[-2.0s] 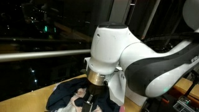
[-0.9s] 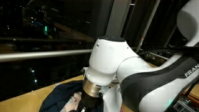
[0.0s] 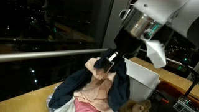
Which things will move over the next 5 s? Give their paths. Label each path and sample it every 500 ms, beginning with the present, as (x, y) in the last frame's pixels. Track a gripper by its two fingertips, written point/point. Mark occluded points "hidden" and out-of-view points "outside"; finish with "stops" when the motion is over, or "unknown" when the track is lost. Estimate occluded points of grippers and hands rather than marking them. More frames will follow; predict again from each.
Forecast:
navy garment: (92, 84) (126, 54) (152, 33) (145, 39) (137, 57) (141, 59) (146, 58) (131, 75) (131, 76) hidden hidden
peach garment: (96, 88) (120, 58) (143, 37) (139, 39) (130, 52) (134, 56) (140, 56) hidden hidden hidden hidden
gripper: (106, 68)/(106, 68) (134, 28)/(134, 28) (163, 1)/(163, 1) (151, 12)/(151, 12) (138, 37)/(138, 37) (145, 36)/(145, 36) (148, 37)/(148, 37) (146, 41)/(143, 43) (134, 37)/(130, 43) (106, 51)/(99, 62) (81, 87)/(71, 107)

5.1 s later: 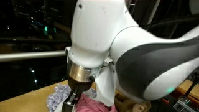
pink garment: (95, 105) (93, 107) (92, 108) (95, 106) (109, 91) (127, 69) (153, 48) (179, 26) (181, 19) (172, 27) (162, 39)
off-white cloth: (75, 101) (72, 105) (70, 106) (70, 103) (86, 89) (109, 70) (135, 49) (160, 31) (162, 25) (154, 32) (145, 43)
lilac floral garment: (67, 95) (66, 97) (66, 97) (66, 95) (77, 91) (95, 82) (121, 65) (146, 45) (148, 40) (141, 47) (133, 58)
gripper: (81, 90)/(70, 110) (81, 105)/outside (79, 110)/outside (80, 110)/outside (90, 81)/(89, 83) (112, 54)/(111, 55) (138, 34)/(137, 35) (163, 15)/(162, 15) (167, 6)/(166, 6) (153, 19)/(152, 20) (145, 30)/(145, 31)

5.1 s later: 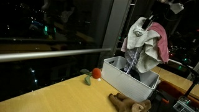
pink garment: (160, 41) (146, 64) (138, 74) (137, 75) (137, 75) (137, 75) (137, 75) hidden hidden (137, 75) (137, 75)
off-white cloth: (144, 44) (131, 60) (124, 68) (124, 69) (124, 69) (124, 69) (124, 69) hidden hidden (124, 69) (124, 69)
lilac floral garment: (132, 59) (122, 63) (117, 65) stops
brown plush monkey: (130, 105) (130, 105) (130, 105) (130, 105) (130, 105) (130, 105) (130, 105) (129, 106) (128, 106) (129, 90) (142, 60)
gripper: (145, 31)/(144, 31) (144, 33)/(142, 35) (144, 30)/(139, 33) (131, 43)/(126, 48) (122, 69)/(117, 80) (125, 82)/(121, 95) (126, 92)/(123, 105) (125, 101)/outside (122, 104)/(120, 111) (119, 91)/(119, 92) (132, 57)/(132, 57)

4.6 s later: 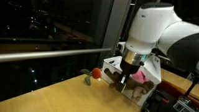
brown plush monkey: (130, 85) (145, 54) (148, 51) (148, 55) (143, 72) (145, 80) (147, 81) stops
gripper: (120, 85)/(120, 85) (135, 52)/(135, 52) (139, 50)/(139, 50) (142, 47)/(139, 49) (139, 37)/(134, 42) (126, 29)/(121, 35) (109, 33)/(107, 40) (99, 44)/(99, 51) (97, 53)/(97, 60) (97, 62)/(98, 70) (97, 66)/(99, 74)

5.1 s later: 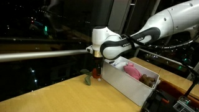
red plush radish with green leaves: (92, 75) (92, 76) (88, 72) (91, 61) (108, 56) (127, 59) (136, 63) (136, 66) (135, 69) stops
gripper: (97, 67)/(98, 75) (97, 71)/(98, 76) (94, 71)/(94, 72) (95, 58)/(95, 59) (113, 53)/(113, 54) (134, 57)/(133, 59) (143, 62)/(143, 64) (143, 62)/(142, 65) (143, 60)/(141, 66) (142, 61)/(140, 69) (142, 61)/(140, 68)

